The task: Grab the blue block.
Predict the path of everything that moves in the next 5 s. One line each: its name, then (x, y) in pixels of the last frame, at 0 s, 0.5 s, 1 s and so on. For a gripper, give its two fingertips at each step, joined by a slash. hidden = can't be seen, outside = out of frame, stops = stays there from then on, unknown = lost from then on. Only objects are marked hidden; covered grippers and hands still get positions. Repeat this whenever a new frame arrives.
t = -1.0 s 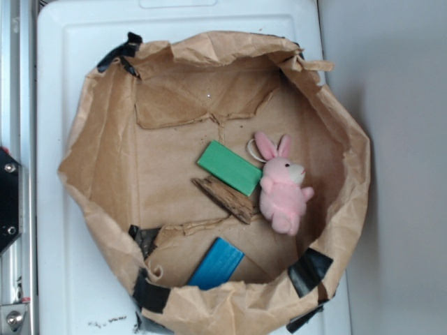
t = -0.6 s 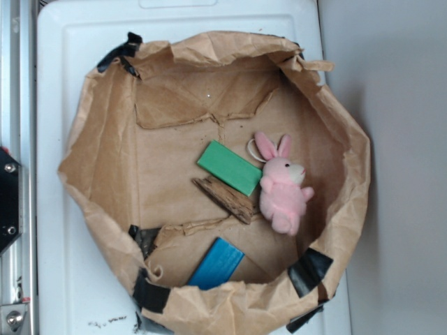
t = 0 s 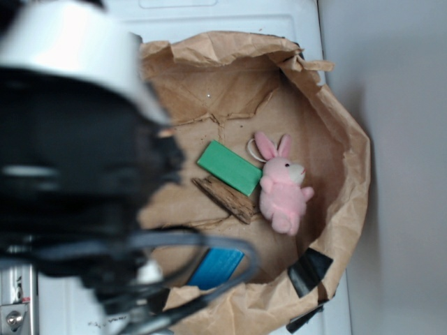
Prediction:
black robot gripper: (147, 140)/(152, 265) (182, 145)/(210, 245) (189, 147)/(222, 241) (201, 140)/(236, 219) (190, 165)/(232, 230) (179, 193)/(229, 255) (180, 192)/(233, 254) (182, 211)/(242, 261) (185, 229)/(251, 267) (176, 241)/(239, 276) (174, 250)/(233, 282)

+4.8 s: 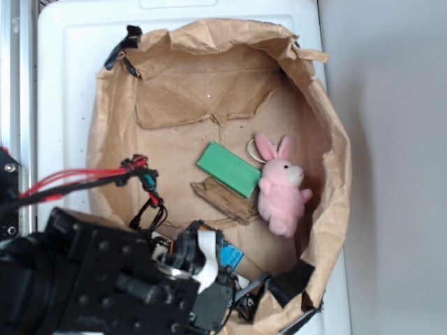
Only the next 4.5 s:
black robot gripper: (175, 250)/(234, 282) (172, 251)/(232, 281) (170, 252)/(230, 280) (167, 253)/(227, 279) (173, 256)/(230, 285) (177, 258)/(233, 288) (178, 258)/(233, 288) (187, 259)/(233, 286) (200, 260)/(232, 280) (198, 260)/(224, 276)

